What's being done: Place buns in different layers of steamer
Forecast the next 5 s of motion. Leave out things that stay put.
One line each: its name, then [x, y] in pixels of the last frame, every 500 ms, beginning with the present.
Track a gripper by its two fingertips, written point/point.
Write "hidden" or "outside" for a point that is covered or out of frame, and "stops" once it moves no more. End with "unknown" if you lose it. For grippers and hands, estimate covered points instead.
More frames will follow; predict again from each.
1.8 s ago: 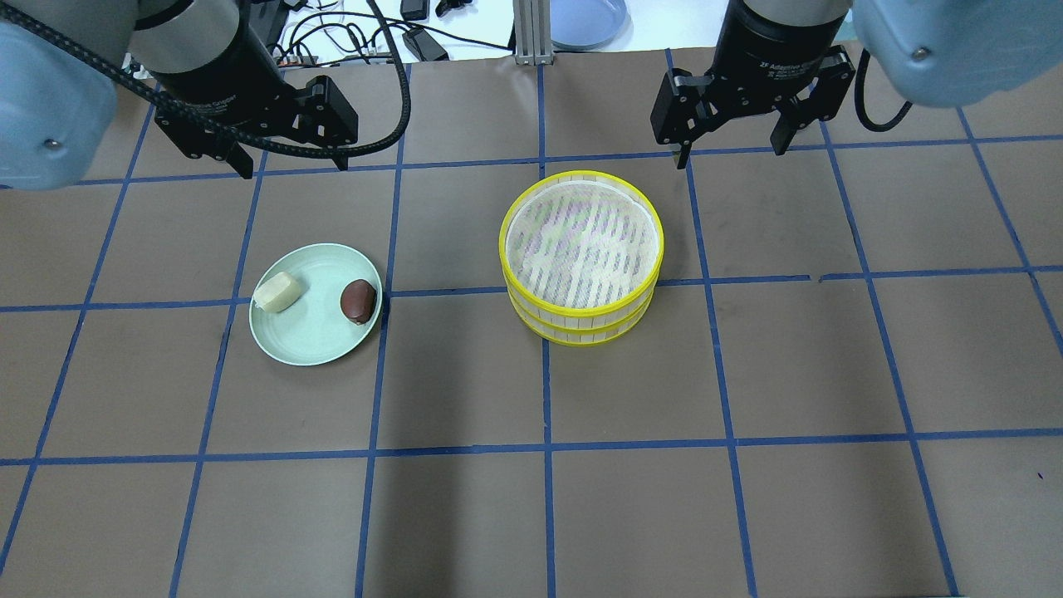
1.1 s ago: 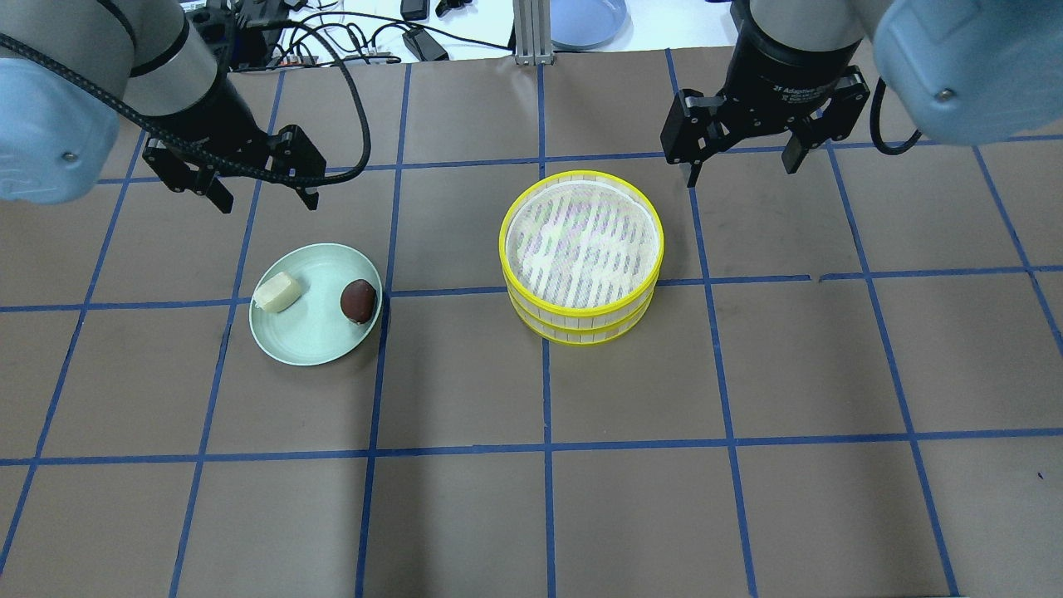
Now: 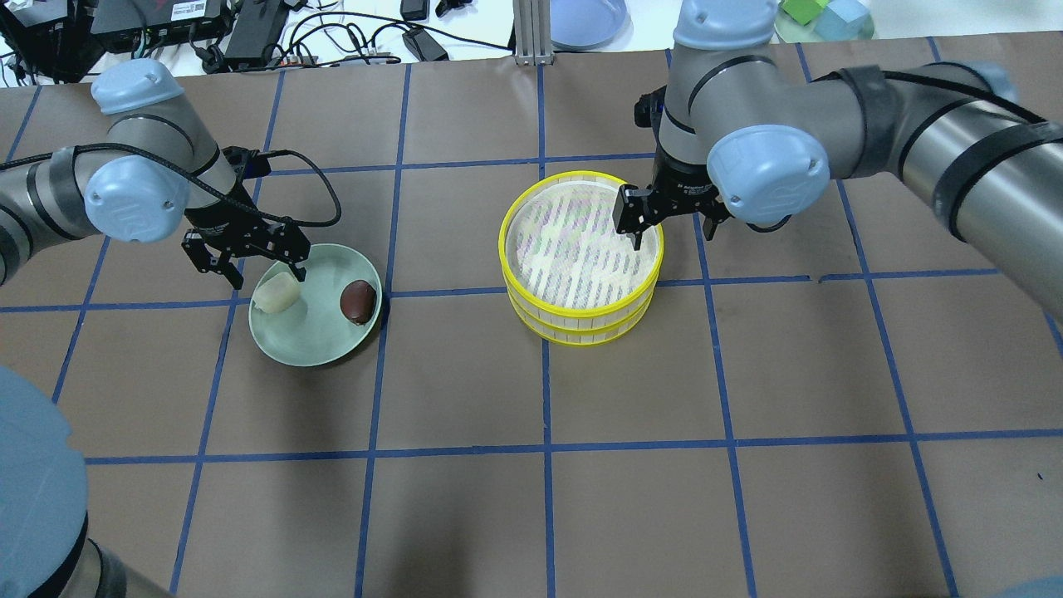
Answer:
white bun: [277, 292] [277, 293] [277, 294] [277, 292] [359, 284] [447, 276] [536, 267] [562, 270] [575, 274] hidden hidden
yellow-rimmed steamer layer: [581, 249] [584, 254] [587, 258] [600, 228] [677, 232] [760, 239] [842, 246] [853, 250] [836, 252] [743, 246] [651, 240]
yellow-rimmed steamer layer: [580, 271] [583, 283] [586, 294] stops
robot's left gripper: [244, 285]/[302, 277] [245, 285]/[301, 280] [260, 285]/[294, 283] [278, 287]/[282, 286] [274, 244]/[278, 244] [398, 207]/[402, 206] [535, 248]/[539, 247] [568, 273]/[571, 272] [559, 280]/[588, 271] [507, 238]/[571, 226] [376, 209]/[443, 205]
robot's right gripper: [640, 238]/[706, 230] [639, 252]/[688, 246] [663, 245]/[669, 244] [678, 217]/[685, 217] [760, 195]/[766, 195] [884, 200]/[891, 198] [925, 214]/[931, 212] [922, 221]/[928, 219] [919, 222]/[926, 220] [879, 212]/[886, 211] [744, 216]/[751, 215]

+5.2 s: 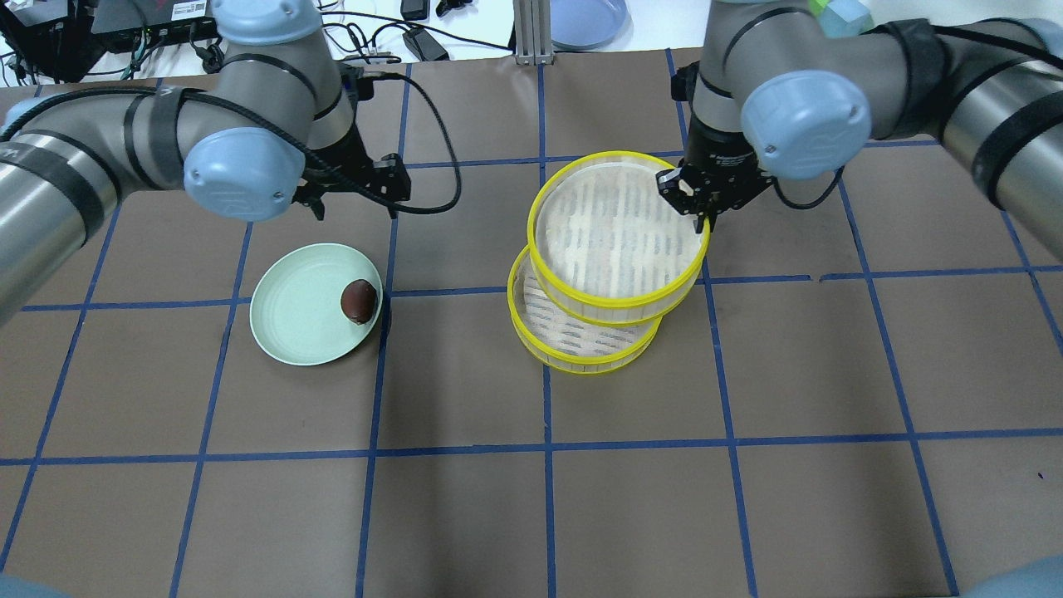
brown bun: [357, 301] [357, 301] [356, 302] [354, 302] [366, 282] [377, 263] [401, 247] [513, 259] [570, 281] [580, 291] [580, 291]
yellow-rimmed steamer layer: [618, 238] [575, 262] [579, 270] [587, 278] stops
robot's left gripper: [326, 217]/[392, 215] [291, 276]/[350, 272] [313, 290]/[369, 283] [337, 292]/[364, 289] [353, 284]/[357, 284] [345, 261]/[349, 260] [394, 225]/[398, 224] [499, 239]/[503, 238] [562, 266]/[566, 264] [545, 279]/[583, 260] [456, 213]/[526, 196]
robot's right gripper: [700, 226]/[707, 226] [654, 249]/[661, 249] [657, 256]/[663, 255] [665, 266]/[671, 265] [667, 273]/[673, 272] [666, 273]/[676, 272] [634, 201]/[700, 193] [660, 161]/[747, 154] [716, 144]/[806, 137] [722, 179]/[813, 170] [721, 176]/[812, 168]

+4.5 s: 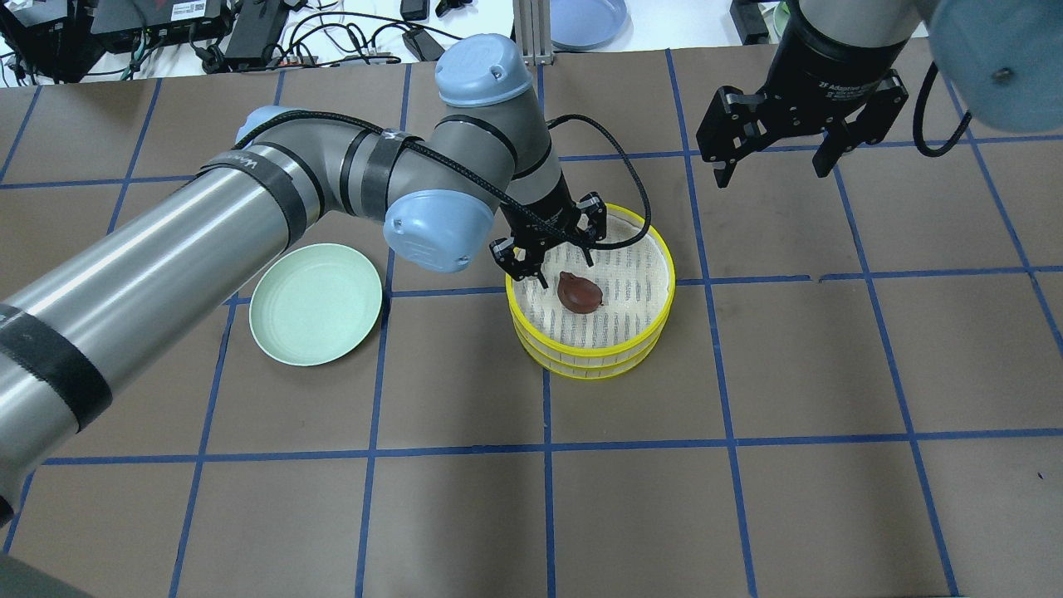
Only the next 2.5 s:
robot's left gripper: [547, 280]/[584, 262] [460, 216]/[530, 198] [310, 157]/[389, 151] [233, 135]/[319, 127] [228, 140]/[313, 136] [228, 143]/[312, 141]

